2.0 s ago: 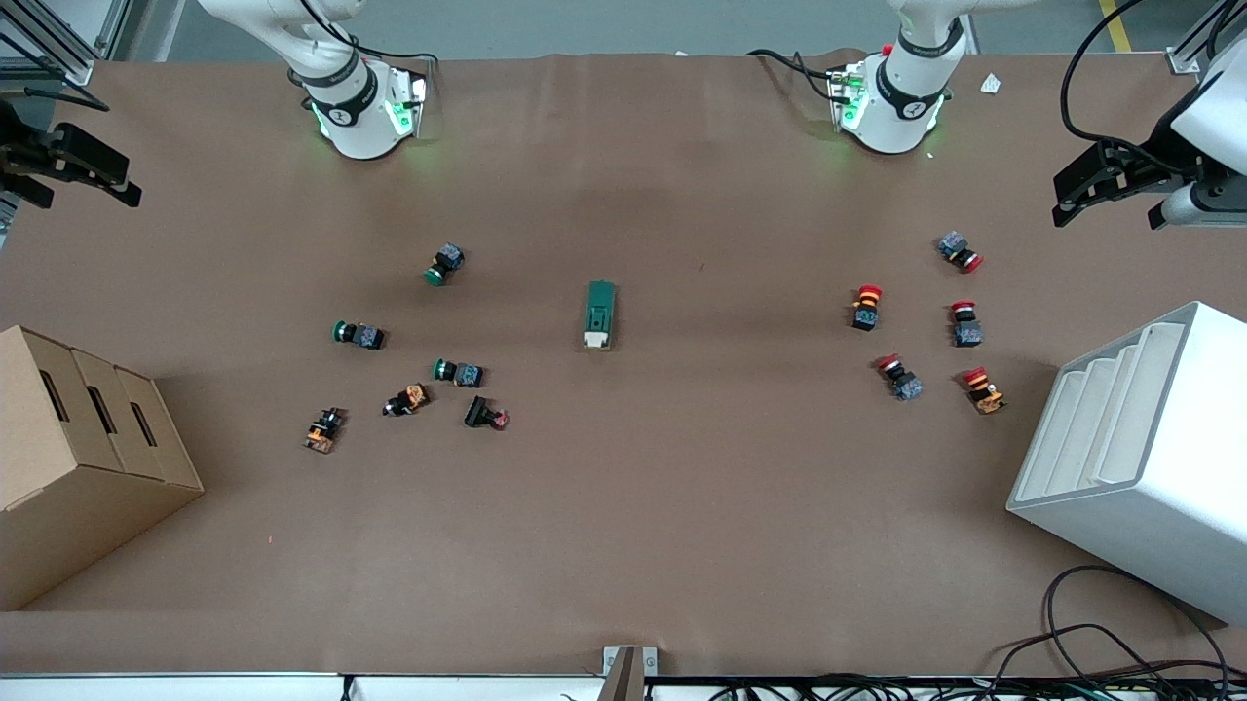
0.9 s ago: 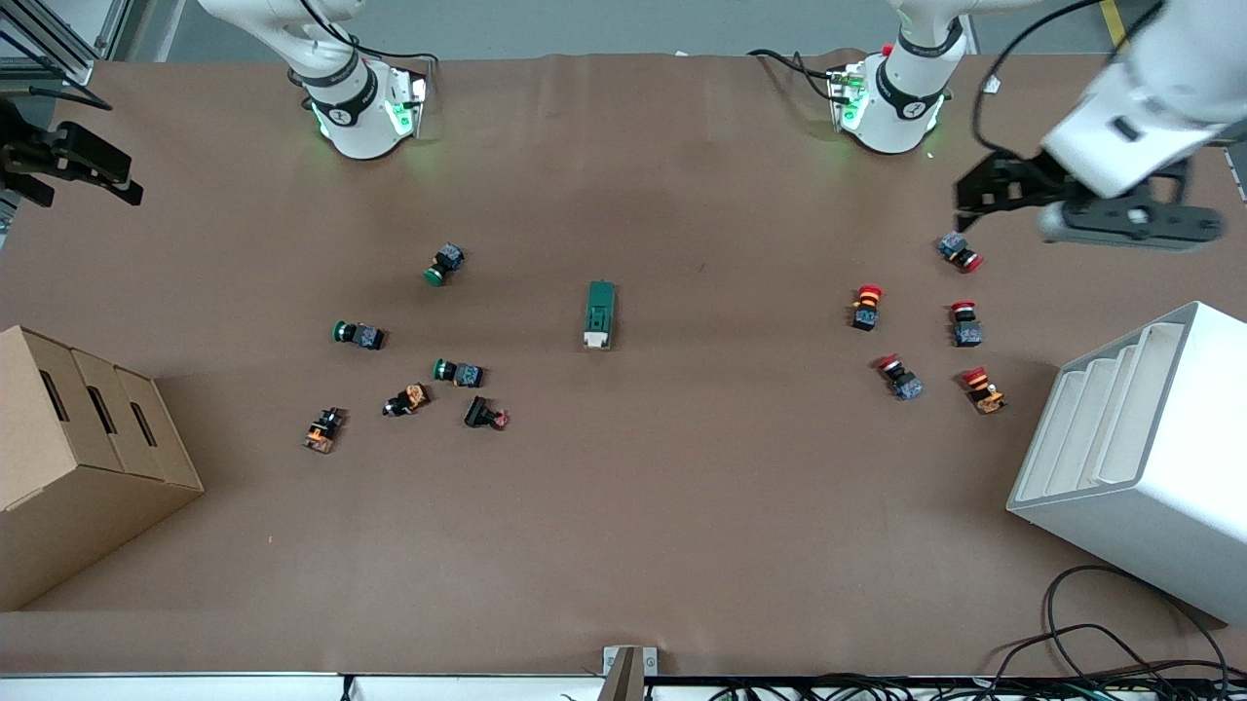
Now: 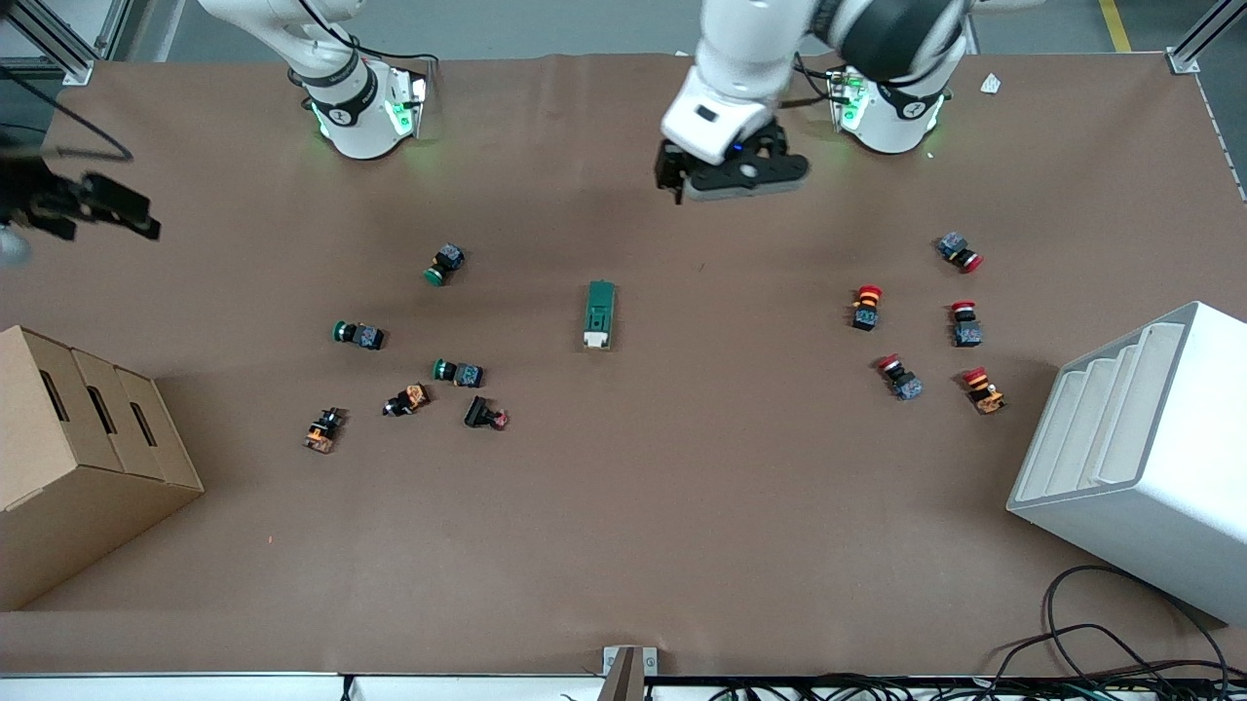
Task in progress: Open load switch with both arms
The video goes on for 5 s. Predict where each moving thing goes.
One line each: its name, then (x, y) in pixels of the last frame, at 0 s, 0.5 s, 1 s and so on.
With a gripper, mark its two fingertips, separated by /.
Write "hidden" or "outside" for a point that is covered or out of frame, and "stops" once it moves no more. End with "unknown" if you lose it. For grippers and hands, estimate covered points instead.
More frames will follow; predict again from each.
robot's left gripper: (679, 200)/(746, 192) (620, 188)/(677, 176) (594, 210)/(645, 197) (574, 211)/(622, 205) (581, 240)/(627, 238) (584, 259)/(628, 259) (584, 274)/(628, 277) stops
robot's right gripper: (79, 235)/(157, 234) (183, 294)/(250, 306) (338, 331)/(394, 360) (487, 343)/(517, 389) (570, 336)/(579, 385) (586, 309)/(592, 359) (580, 295)/(586, 344) (582, 279)/(590, 329) (593, 260)/(602, 311) (588, 245)/(598, 295) (589, 240)/(599, 288)

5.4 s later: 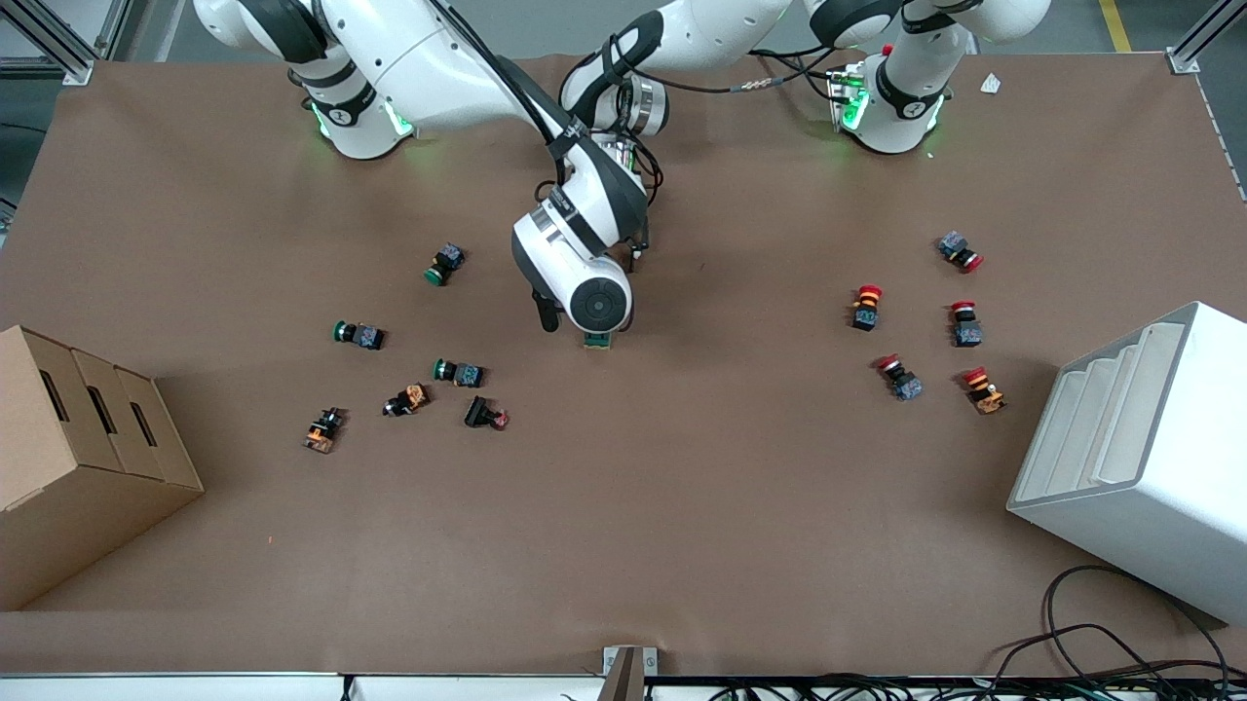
robot's left gripper: (585, 271)/(630, 273) (584, 271)/(629, 272) (568, 264)/(614, 257) (558, 288)/(605, 271) (600, 318)/(655, 299) (708, 353)/(775, 336) (841, 350)/(916, 331) (954, 300)/(1044, 291) (1050, 250)/(1137, 248) (1068, 220)/(1155, 221) (1074, 217)/(1161, 216)
robot's right gripper: (588, 241)/(599, 289) (509, 302)/(545, 344) (317, 363)/(378, 379) (157, 362)/(226, 365) (129, 350)/(201, 353) (131, 335)/(204, 337) (109, 303)/(186, 305) (86, 261)/(166, 263) (76, 204)/(158, 207) (71, 197)/(154, 200) (53, 196)/(133, 200)

